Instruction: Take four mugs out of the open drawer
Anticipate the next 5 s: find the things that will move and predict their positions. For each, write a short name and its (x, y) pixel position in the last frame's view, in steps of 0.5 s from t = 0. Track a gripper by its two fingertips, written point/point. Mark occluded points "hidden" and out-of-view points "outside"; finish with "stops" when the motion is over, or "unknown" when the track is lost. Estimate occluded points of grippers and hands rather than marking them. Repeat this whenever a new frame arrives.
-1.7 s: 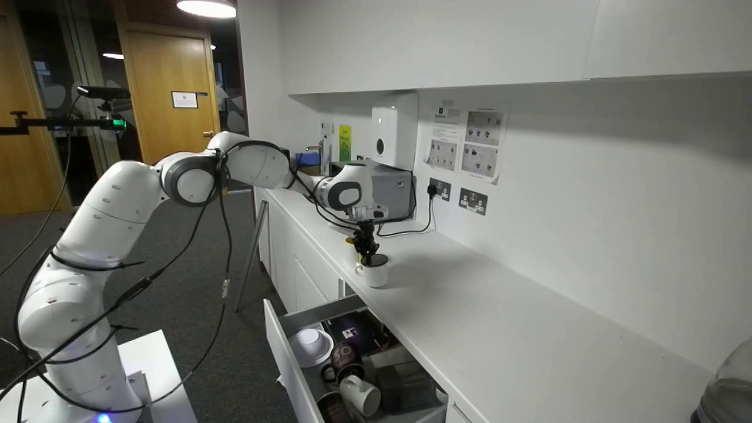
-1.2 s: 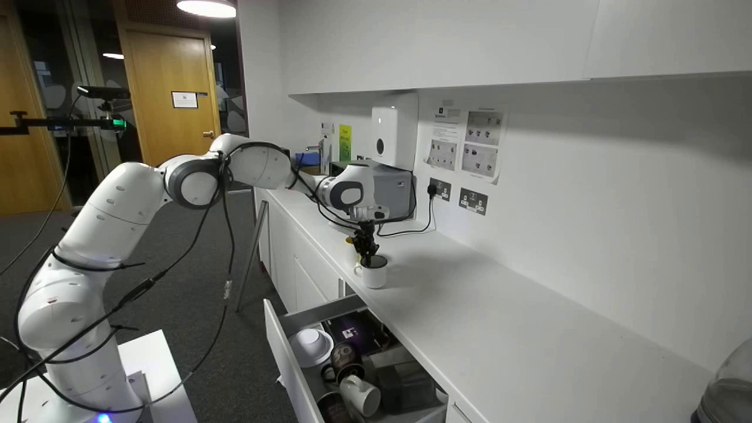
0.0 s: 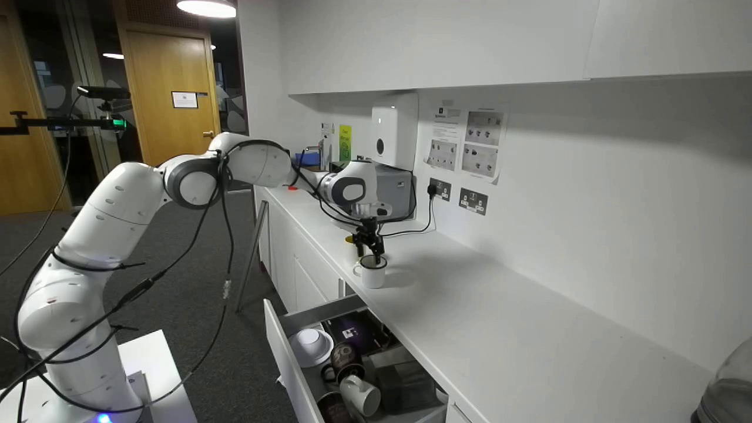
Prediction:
gripper: (377, 265)/(362, 257) (383, 261)/(368, 254) (384, 256)/(370, 248) (366, 260)/(355, 250) (336, 285)/(329, 270) (323, 295)/(319, 279) (321, 292)/(320, 280) (321, 290)/(323, 282) (323, 288)/(325, 282) (330, 275)/(330, 274) (327, 279)/(329, 279)

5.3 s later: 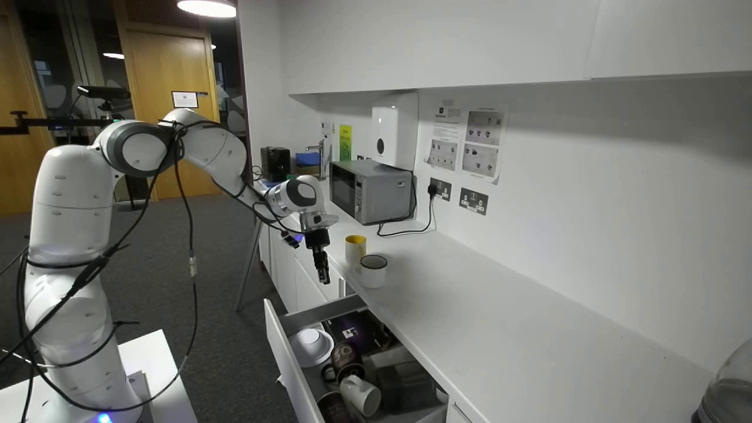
gripper: (325, 282)/(328, 284) (327, 284)/(330, 287) (334, 288)/(336, 292) (337, 295)/(338, 300) (340, 302)/(339, 308) (343, 308)/(342, 315) (343, 314)/(341, 321) (342, 321)/(339, 328) (340, 325)/(337, 333) (340, 327)/(337, 336) (342, 329)/(339, 339)

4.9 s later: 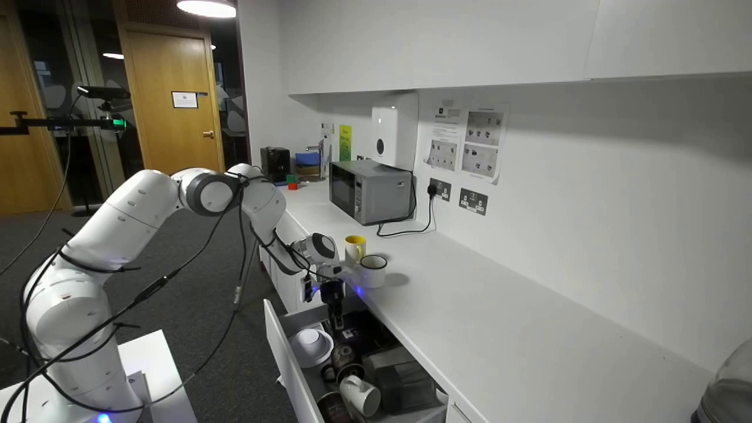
black mug printed with 30: (345, 363) (345, 363) (345, 363) (345, 363) (346, 363) (346, 364) (347, 364) (348, 363) (349, 361) (352, 355) (355, 349)
gripper: (341, 329)/(338, 339) (347, 326)/(344, 337) (348, 328)/(345, 340) (349, 331)/(345, 344) (350, 333)/(346, 346) (352, 336)/(348, 347) (352, 343)/(351, 346) (352, 344)/(351, 345) (355, 343)/(354, 344) (359, 337)/(359, 338) (362, 333)/(362, 334)

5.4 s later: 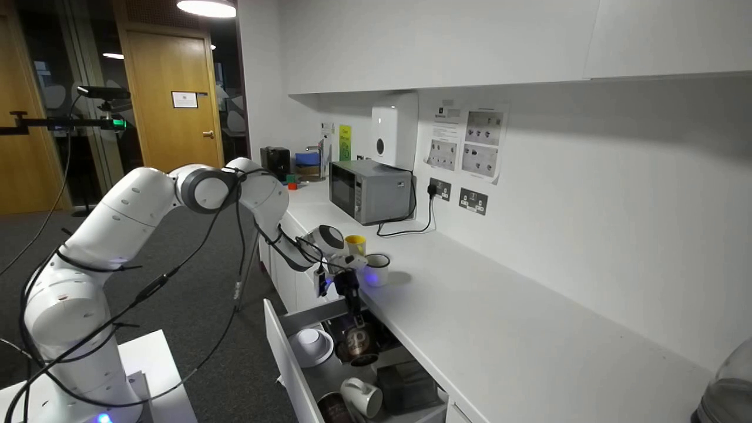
black mug printed with 30: (357, 344) (353, 340) (349, 335) (343, 330) (336, 325) (331, 319) (327, 313) (324, 306) (324, 302) (327, 297) (333, 291)
gripper: (362, 327)/(362, 328) (359, 322)/(359, 323) (355, 321)/(354, 321) (349, 317)/(349, 318) (343, 313)/(343, 314) (338, 309)/(338, 309) (334, 303)/(333, 303) (331, 298)/(331, 297) (331, 295)/(331, 295) (335, 292)/(334, 291) (344, 287)/(343, 286)

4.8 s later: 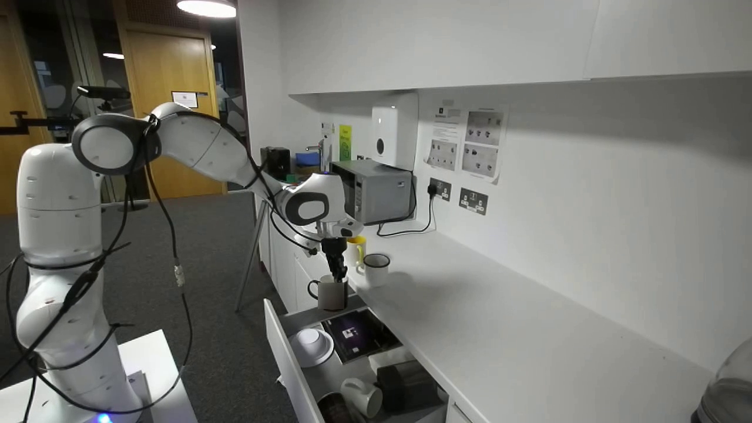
black mug printed with 30: (331, 293) (337, 289) (342, 286) (349, 283) (356, 281) (362, 281) (366, 283) (369, 283) (375, 284) (380, 283) (386, 281)
gripper: (341, 288)/(340, 288) (347, 286)/(346, 285) (350, 283)/(349, 282) (357, 280)/(356, 279) (365, 278)/(364, 276) (370, 280)/(369, 279) (374, 284)/(374, 283) (377, 283)/(376, 281) (382, 283)/(381, 282) (388, 284)/(388, 283) (395, 282)/(394, 280)

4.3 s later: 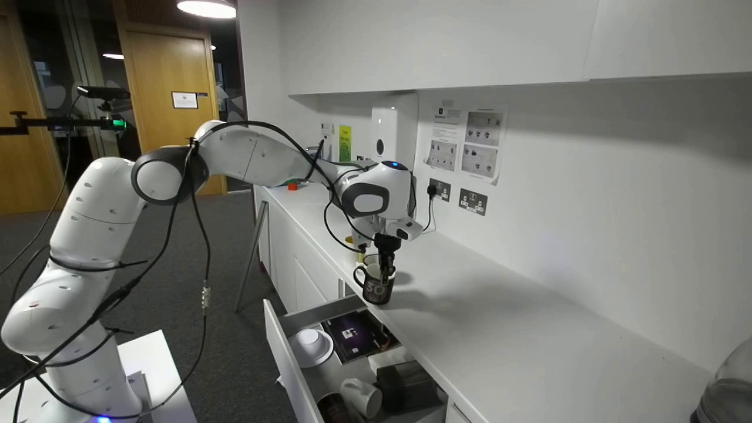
black mug printed with 30: (377, 284) (383, 282) (389, 280) (393, 282) (397, 284) stops
gripper: (385, 284)/(384, 283) (391, 283)/(391, 282) (398, 280)/(397, 279) (402, 282)/(401, 280) (405, 284)/(404, 283) (408, 285)/(408, 284) (410, 288)/(406, 281) (413, 289)/(405, 273) (413, 279)/(405, 261) (392, 285)/(386, 266) (369, 308)/(364, 286)

